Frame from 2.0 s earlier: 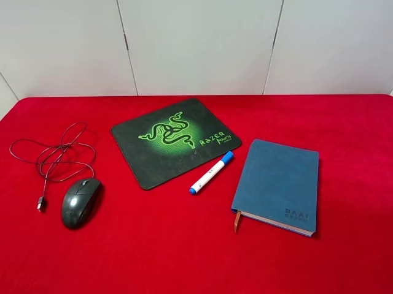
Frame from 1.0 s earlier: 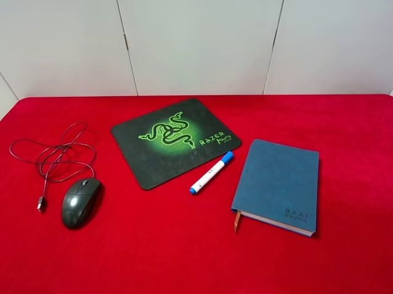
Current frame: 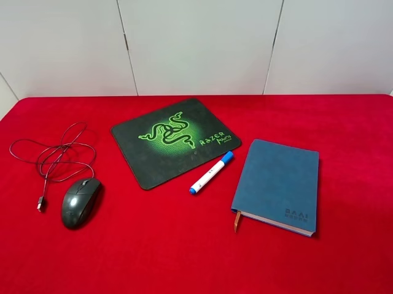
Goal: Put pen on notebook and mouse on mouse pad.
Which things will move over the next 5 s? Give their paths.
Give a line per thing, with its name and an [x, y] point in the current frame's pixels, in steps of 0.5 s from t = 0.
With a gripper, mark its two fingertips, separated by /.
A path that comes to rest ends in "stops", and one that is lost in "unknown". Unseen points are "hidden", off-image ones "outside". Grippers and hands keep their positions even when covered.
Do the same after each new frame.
black wired mouse: [81, 203] [81, 203] [81, 203] [81, 203] [81, 203] [81, 203] [81, 203] [80, 202] [77, 201] [69, 194] [59, 179]
left gripper: outside outside outside [4, 188]/[36, 195] [24, 194]/[74, 202] [36, 198]/[86, 205] [48, 201]/[94, 208] [56, 203]/[97, 209] [60, 202]/[92, 208] [53, 195]/[85, 201] [41, 180]/[77, 186]

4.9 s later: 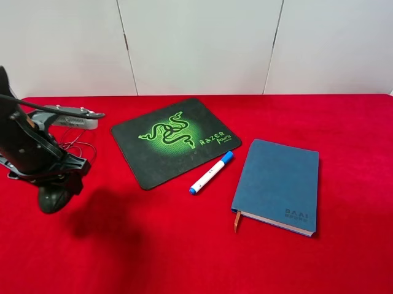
black wired mouse: [60, 186] [56, 157] [75, 134] [113, 122] [137, 124] [152, 129] [166, 135] stops
left gripper: [42, 187]/[77, 193] [37, 158]/[75, 164] [57, 134]/[92, 139] [96, 122]/[127, 127] [122, 122]/[151, 127] [138, 126]/[167, 131] [152, 129]/[182, 134] [143, 120]/[181, 126] [126, 89]/[172, 95] [96, 44]/[151, 50] [69, 17]/[131, 22]

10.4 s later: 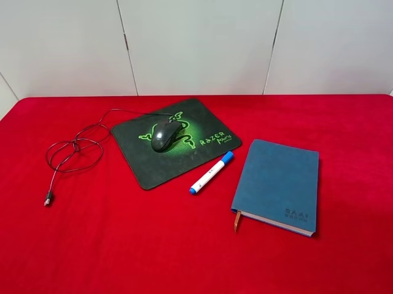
right gripper: outside outside [362, 127]/[389, 124] [308, 132]/[364, 128] [254, 126]/[311, 121] [215, 139]/[270, 145] [190, 150]/[242, 160] [180, 159]/[228, 168] [187, 171]/[233, 177] [188, 175]/[233, 182] [196, 178]/[226, 182]

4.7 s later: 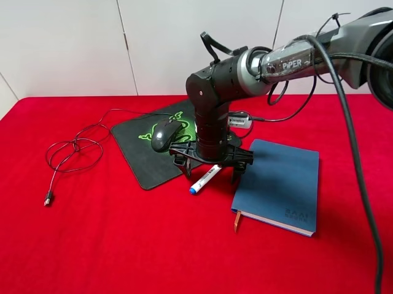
white marker pen with blue cap: [211, 173] [212, 174] [212, 175] [214, 169] [240, 163] [273, 159] [284, 160] [278, 167] [272, 174] [271, 176] [272, 178]
right gripper: [189, 177]/[233, 183] [200, 178]/[222, 181] [206, 178]/[217, 180] [209, 172]/[218, 174] [235, 166]/[246, 167] [267, 161]/[279, 161] [278, 163]/[290, 162] [273, 171]/[284, 169] [267, 178]/[278, 175] [267, 181]/[278, 179] [267, 183]/[279, 180]

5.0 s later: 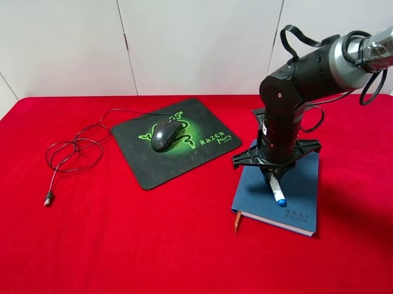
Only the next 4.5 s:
right gripper: [267, 183]/[278, 180] [261, 186]/[292, 174] [255, 183]/[297, 168] [256, 172]/[303, 159] [274, 158]/[328, 144] [300, 147]/[362, 134] [360, 102]/[391, 90] outside outside outside

